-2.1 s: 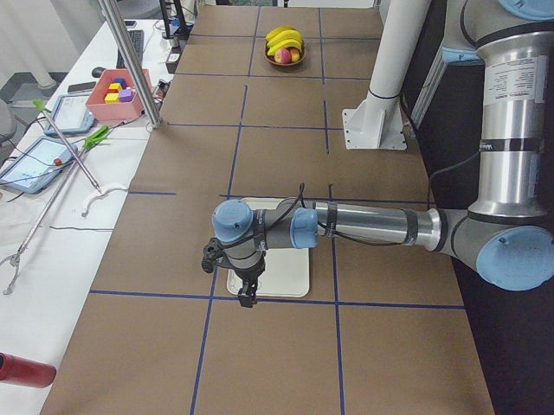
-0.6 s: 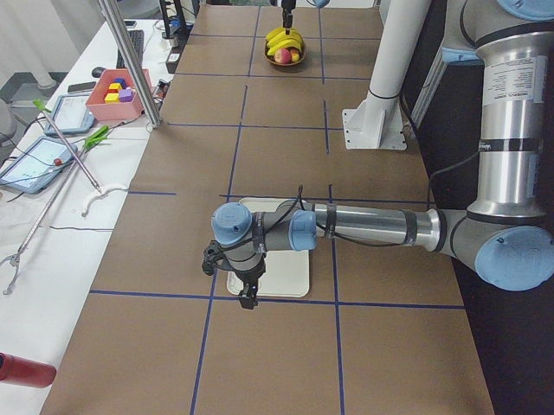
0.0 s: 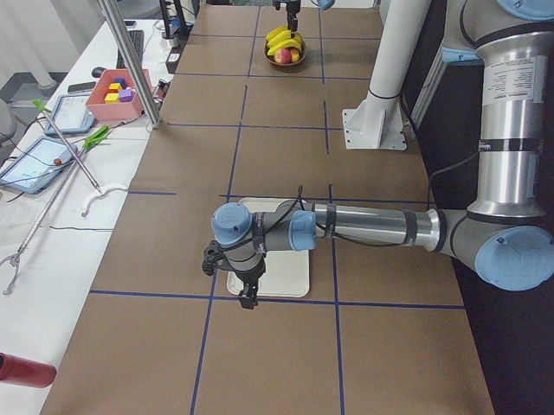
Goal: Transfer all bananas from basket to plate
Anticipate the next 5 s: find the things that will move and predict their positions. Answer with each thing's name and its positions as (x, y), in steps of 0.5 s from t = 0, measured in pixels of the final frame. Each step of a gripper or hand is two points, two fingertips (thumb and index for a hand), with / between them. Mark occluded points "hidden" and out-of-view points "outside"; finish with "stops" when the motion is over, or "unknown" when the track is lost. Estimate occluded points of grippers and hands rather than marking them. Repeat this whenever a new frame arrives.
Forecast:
yellow banana: (285, 37) (284, 37) (284, 36) (276, 33) (269, 30) (263, 37) (259, 53) (260, 72) (260, 87) (260, 94) (260, 101)
robot's left gripper: (254, 303)/(262, 273) (255, 303)/(262, 273) (255, 303)/(262, 273) (254, 302)/(261, 272) (246, 294)/(256, 265) (211, 263)/(226, 237) (213, 220)/(218, 194) (230, 170)/(229, 146) (240, 128)/(237, 105) (248, 112)/(242, 91) (257, 112)/(250, 92)
robot's right gripper: (292, 37)/(289, 30) (292, 39)/(290, 34) (291, 37)/(290, 34) (286, 28)/(285, 26) (276, 28)/(274, 26) (271, 39)/(269, 38) (266, 58)/(264, 57) (267, 79)/(266, 79) (266, 96)/(265, 96) (269, 105)/(269, 105) (272, 107)/(271, 107)

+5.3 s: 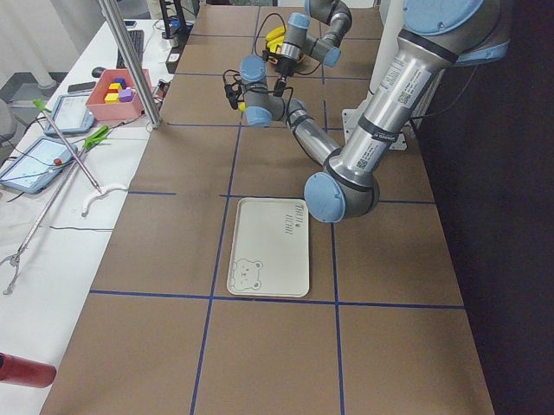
yellow banana: (260, 105) (260, 106) (261, 107) (259, 117) (254, 155) (249, 194) (252, 237) (257, 266) (259, 274) stops
hand on the left: outside outside outside outside outside outside (23, 28)/(21, 34) (20, 57)/(18, 64) (45, 72)/(44, 79) (83, 79)/(82, 86) (113, 84)/(113, 92)
hand on the right: outside outside outside outside outside (91, 15)/(95, 20) (73, 27)/(78, 33) (71, 32)/(76, 37) outside outside outside
robot's left gripper: (260, 113)/(252, 93) (258, 109)/(255, 101) (258, 109)/(255, 102) (256, 113)/(253, 105) (246, 141)/(242, 134) (240, 192)/(237, 183) (243, 240)/(240, 231) (250, 274)/(246, 265) (248, 282)/(243, 270) (242, 270)/(233, 244) (238, 246)/(231, 220)
robot's right gripper: (273, 108)/(272, 108) (273, 108)/(272, 107) (273, 106)/(272, 106) (274, 101)/(272, 101) (272, 96)/(271, 94) (273, 87)/(273, 80) (273, 74)/(271, 65) (272, 66)/(270, 57) (271, 64)/(269, 56) (271, 53)/(269, 45) (278, 28)/(273, 19)

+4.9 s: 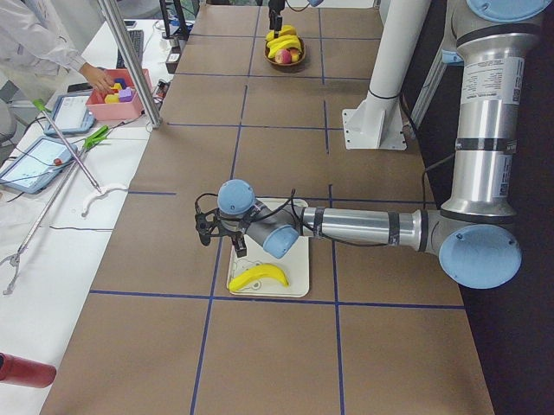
yellow banana: (280, 32) (280, 32) (280, 32) (280, 32) (280, 32) (280, 32) (278, 29) (273, 21) (266, 25) (259, 33) (252, 44)
robot's left gripper: (238, 247)/(231, 221) (238, 245)/(232, 219) (238, 245)/(232, 218) (239, 245)/(232, 219) (239, 245)/(232, 219) (239, 246)/(232, 220) (239, 247)/(232, 221) (239, 247)/(232, 221) (239, 246)/(232, 220) (238, 244)/(232, 218) (233, 232)/(229, 206)
robot's right gripper: (276, 33)/(272, 25) (286, 17)/(278, 8) (287, 24)/(280, 14) (293, 31)/(285, 22) (294, 33)/(286, 24) (293, 34)/(288, 28) (292, 33)/(288, 30) (287, 25)/(284, 21) (275, 19)/(271, 15) (267, 29)/(264, 25) (269, 51)/(267, 48)

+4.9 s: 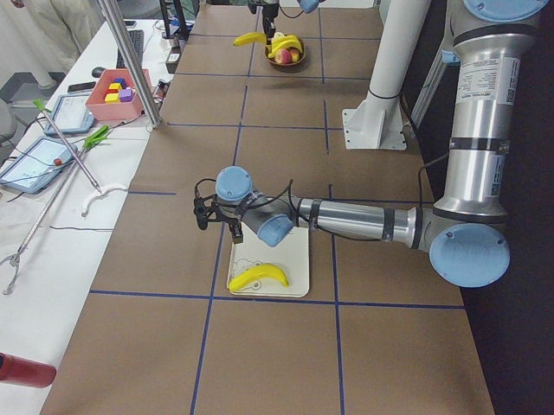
yellow banana: (253, 39) (250, 65) (249, 84) (250, 89) (251, 95) (252, 97) (253, 99) (253, 100) (253, 101) (249, 118) (242, 145)
robot's left gripper: (235, 236)/(230, 209) (233, 208)/(228, 183) (235, 170)/(233, 145) (240, 132)/(236, 108) (244, 113)/(240, 90) (250, 107)/(246, 85) (249, 104)/(247, 92) (249, 103)/(248, 94) (249, 103)/(247, 96) (247, 111)/(245, 104) (235, 146)/(232, 139)
robot's right gripper: (268, 47)/(266, 43) (267, 71)/(266, 69) (263, 93)/(262, 92) (263, 106)/(262, 105) (265, 111)/(265, 110) (267, 111)/(267, 111) (268, 111)/(267, 110) (268, 110)/(267, 110) (268, 108)/(267, 107) (264, 98)/(263, 98) (256, 84)/(257, 82)

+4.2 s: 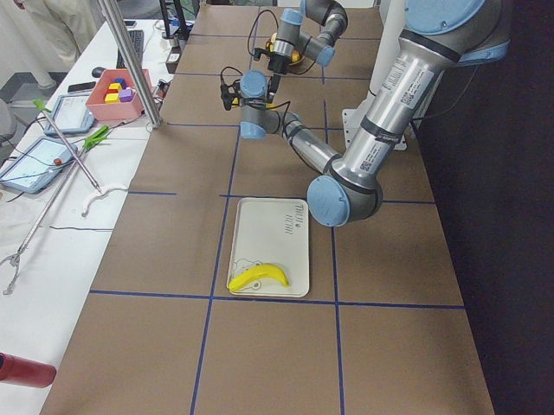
yellow banana: (254, 101) (246, 129) (239, 157) (238, 192) (244, 235) (252, 254) (256, 255) stops
robot's left gripper: (248, 105)/(247, 97) (242, 122)/(240, 115) (233, 166)/(229, 159) (240, 224)/(236, 217) (246, 254)/(242, 246) (245, 262)/(237, 246) (235, 235)/(226, 210) (226, 205)/(221, 180) (229, 199)/(226, 175) stops
robot's right gripper: (268, 104)/(266, 104) (261, 93)/(261, 92) (254, 79)/(255, 75) (256, 68)/(256, 60) (258, 66)/(257, 58) (258, 66)/(256, 58) (260, 56)/(257, 47) (274, 37)/(269, 28) (283, 35)/(278, 26) (288, 42)/(284, 35) (290, 46)/(286, 40)

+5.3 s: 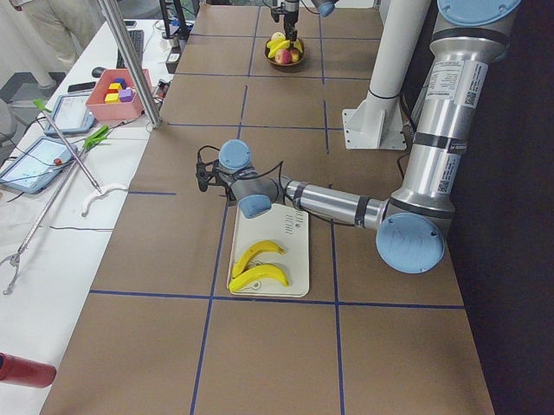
yellow banana: (285, 46) (285, 46) (283, 45) (278, 43) (273, 41) (268, 44) (265, 61) (262, 78) (261, 87) (263, 92) (263, 96)
hand on the right: (22, 6)/(18, 10) (41, 6)/(41, 10) (54, 8)/(57, 13) (56, 19)/(60, 23) (58, 29)/(63, 33) (59, 37)/(66, 40) (57, 34)/(65, 38) (56, 31)/(63, 36) (63, 33)/(70, 38) (75, 38)/(80, 43) (80, 40)/(86, 45)
robot's left gripper: (230, 199)/(226, 176) (230, 199)/(226, 175) (230, 198)/(226, 175) (230, 199)/(227, 175) (232, 197)/(229, 173) (233, 183)/(231, 160) (240, 153)/(236, 131) (247, 124)/(240, 102) (254, 108)/(247, 87) (259, 104)/(251, 84) (256, 102)/(253, 92)
robot's right gripper: (291, 47)/(287, 40) (291, 48)/(287, 41) (291, 49)/(288, 44) (290, 47)/(288, 44) (286, 39)/(284, 37) (272, 45)/(271, 43) (267, 67)/(266, 65) (264, 81)/(264, 80) (263, 97)/(263, 96) stops

